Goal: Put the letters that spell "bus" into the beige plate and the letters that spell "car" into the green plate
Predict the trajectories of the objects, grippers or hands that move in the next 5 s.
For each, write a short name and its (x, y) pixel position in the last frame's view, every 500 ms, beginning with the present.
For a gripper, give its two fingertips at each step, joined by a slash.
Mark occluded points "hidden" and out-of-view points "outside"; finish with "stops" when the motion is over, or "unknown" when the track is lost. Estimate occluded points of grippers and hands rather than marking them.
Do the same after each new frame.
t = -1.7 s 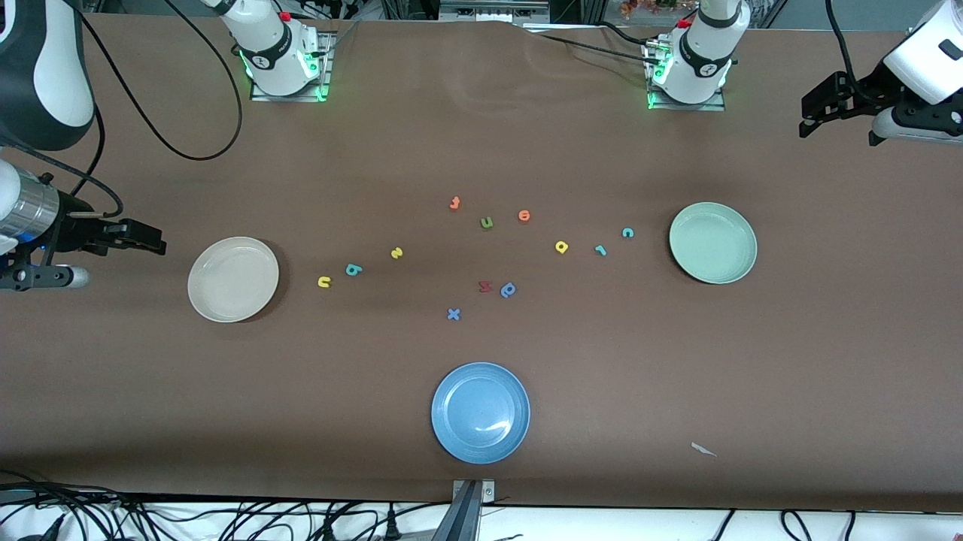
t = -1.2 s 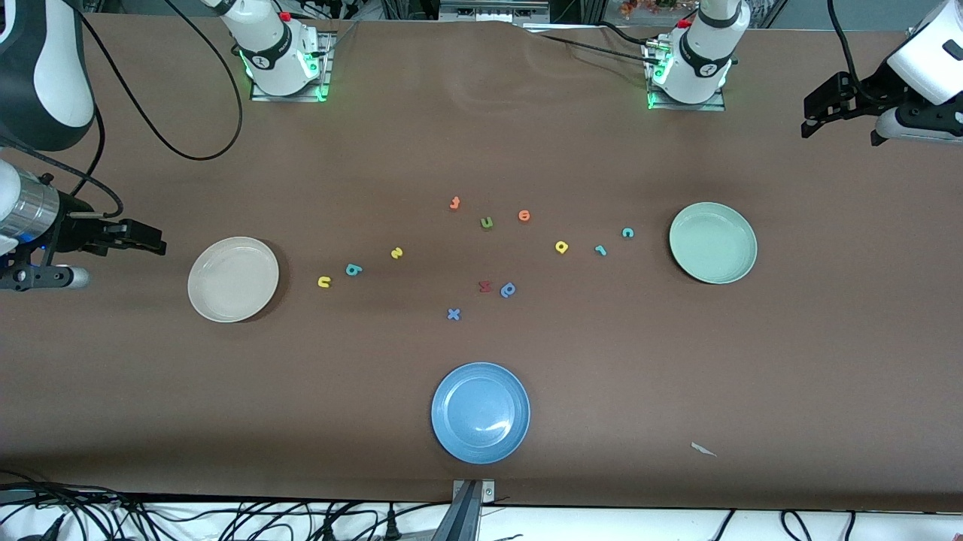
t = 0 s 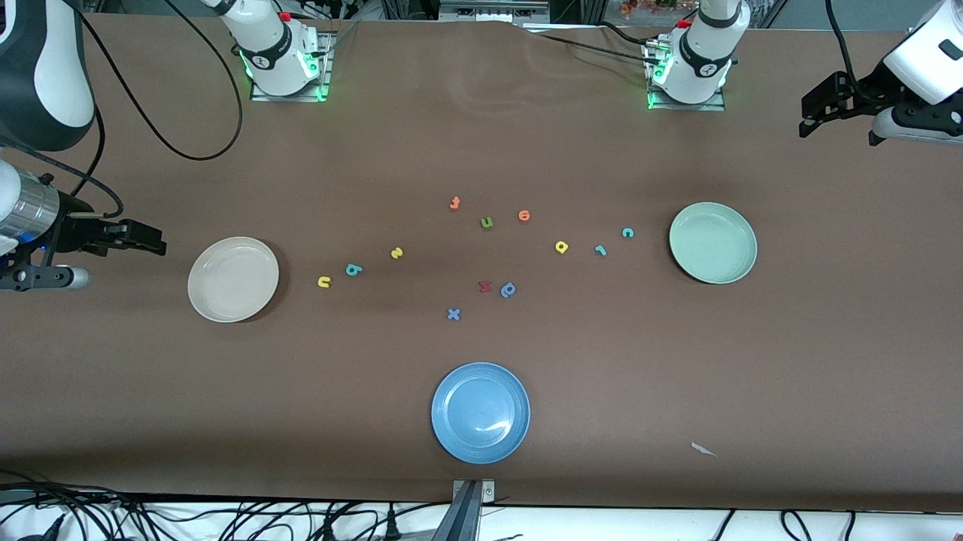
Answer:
robot's left gripper: (803, 131)/(866, 139) (803, 131)/(866, 139) (804, 131)/(867, 139) (795, 134)/(857, 143) (766, 126)/(828, 138) (771, 128)/(832, 139) (770, 134)/(831, 145) (773, 133)/(834, 144) (758, 134)/(818, 148) (774, 167)/(830, 176) (734, 204)/(782, 213)
robot's right gripper: (110, 252)/(163, 251) (110, 252)/(163, 251) (111, 252)/(163, 251) (111, 252)/(164, 250) (111, 252)/(163, 250) (111, 249)/(163, 248) (112, 249)/(164, 247) (115, 246)/(167, 244) (116, 243)/(168, 242) (117, 242)/(169, 241) (175, 259)/(226, 257)

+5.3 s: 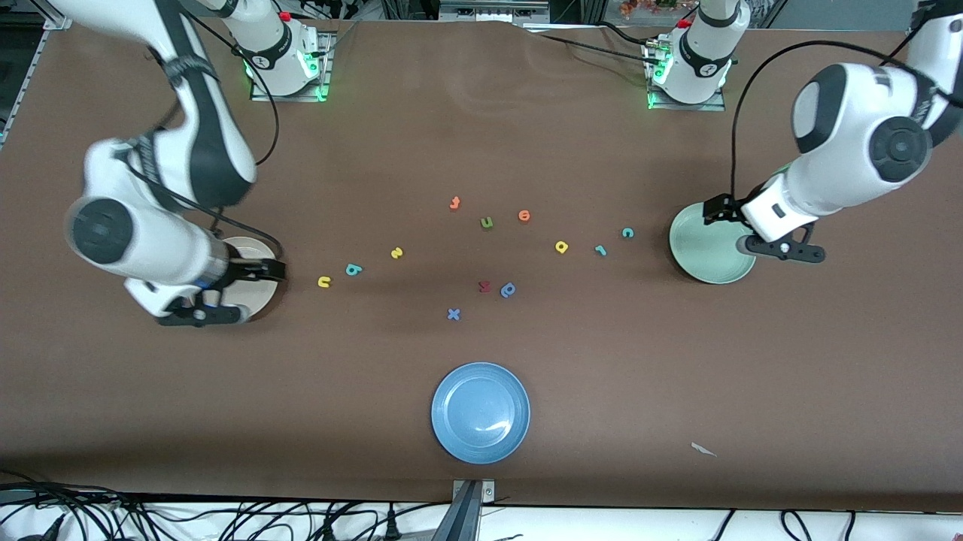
robot's left gripper: (707, 219)/(751, 227) (657, 226)/(698, 233) (634, 230)/(671, 238) (615, 226)/(650, 235) (614, 226)/(647, 235) (619, 228)/(639, 234) (622, 229)/(633, 232) (671, 231)/(684, 234) (705, 234)/(718, 237) (696, 233)/(721, 239) (666, 229)/(695, 235)
robot's right gripper: (231, 278)/(278, 277) (289, 289)/(331, 288) (324, 265)/(362, 273) (332, 264)/(368, 275) (338, 265)/(364, 274) (340, 267)/(365, 275) (344, 268)/(364, 275) (347, 269)/(363, 274) (347, 270)/(361, 274) (309, 273)/(324, 276) (198, 275)/(215, 274)

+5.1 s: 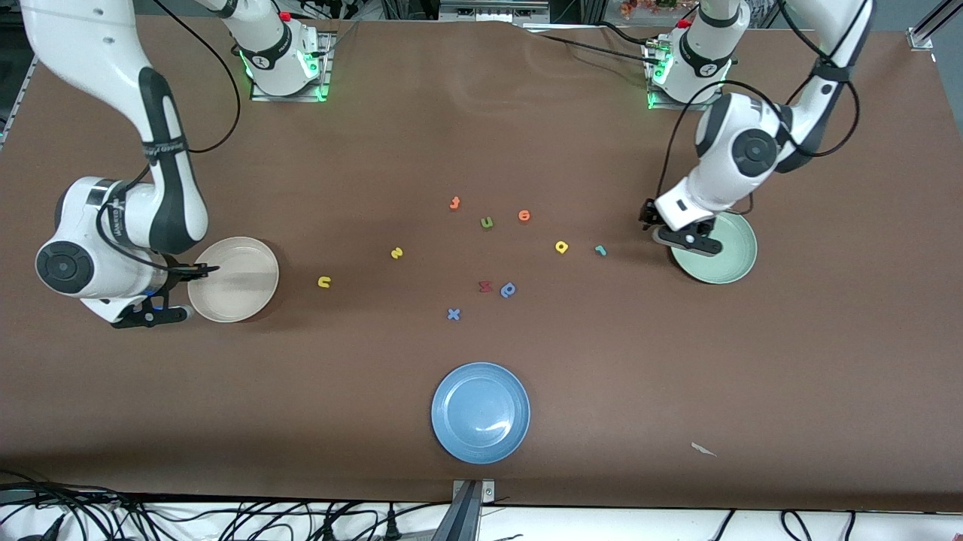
robot's left gripper: (646, 226)/(675, 234) (591, 223)/(618, 233) (594, 246)/(621, 258) (586, 242)/(613, 256) (590, 244)/(616, 258) (592, 247)/(612, 258) (595, 250)/(607, 257) (602, 254)/(613, 260) (668, 260)/(680, 266) (703, 233)/(715, 239) (697, 227)/(723, 239)
robot's right gripper: (185, 276)/(201, 275) (185, 279)/(210, 275) (209, 284)/(253, 282) (280, 287)/(320, 291) (301, 284)/(337, 290) (307, 281)/(340, 287) (317, 282)/(337, 286) (319, 283)/(331, 285) (313, 284)/(324, 286) (234, 274)/(246, 274) (228, 263)/(243, 264)

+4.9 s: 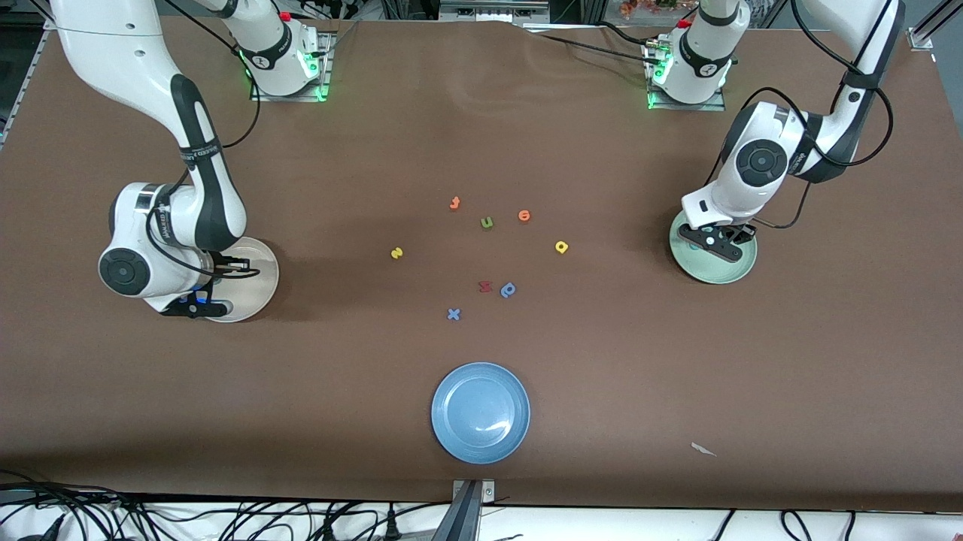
robot's left gripper: (699, 227)/(721, 238) (637, 219)/(664, 230) (587, 234)/(613, 245) (545, 239)/(571, 250) (540, 235)/(566, 248) (550, 241)/(576, 255) (552, 242)/(575, 255) (563, 249)/(567, 251) (627, 256)/(631, 258) (713, 254)/(717, 256) (713, 246)/(726, 254)
robot's right gripper: (228, 263)/(242, 264) (224, 270)/(265, 272) (320, 253)/(361, 262) (372, 248)/(407, 262) (382, 245)/(411, 259) (389, 247)/(406, 256) stops

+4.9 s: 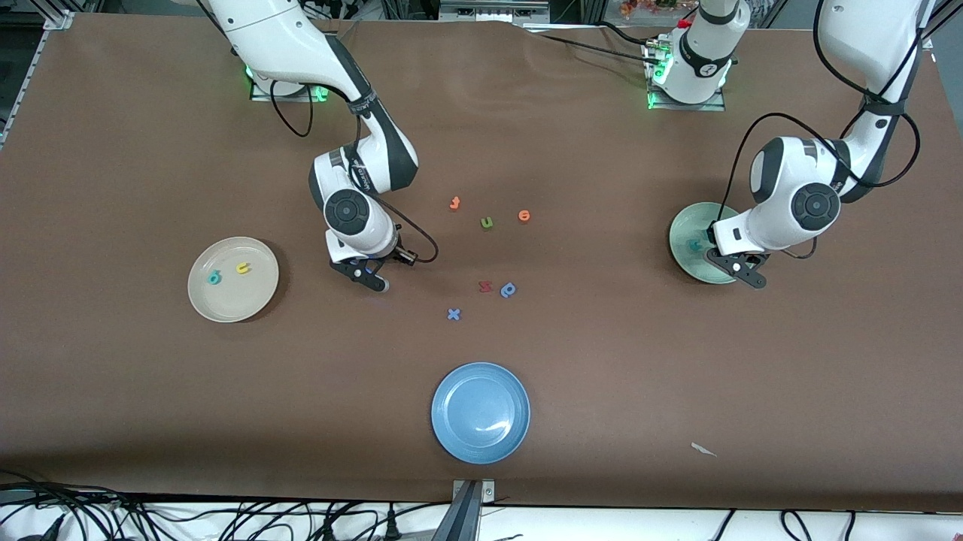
robot's left gripper: (717, 248)/(723, 252) (711, 234)/(742, 253) (730, 223)/(771, 246) (778, 175)/(832, 199) (818, 111)/(882, 133) (811, 118)/(876, 131) stops
robot's right gripper: (391, 251)/(403, 257) (381, 250)/(390, 254) (281, 252)/(292, 254) (222, 258)/(232, 258) (215, 259)/(231, 259) (149, 268)/(200, 265) (131, 256)/(188, 257) (132, 255)/(189, 258) (140, 260)/(193, 263) (123, 262)/(179, 264) (122, 258)/(179, 259)

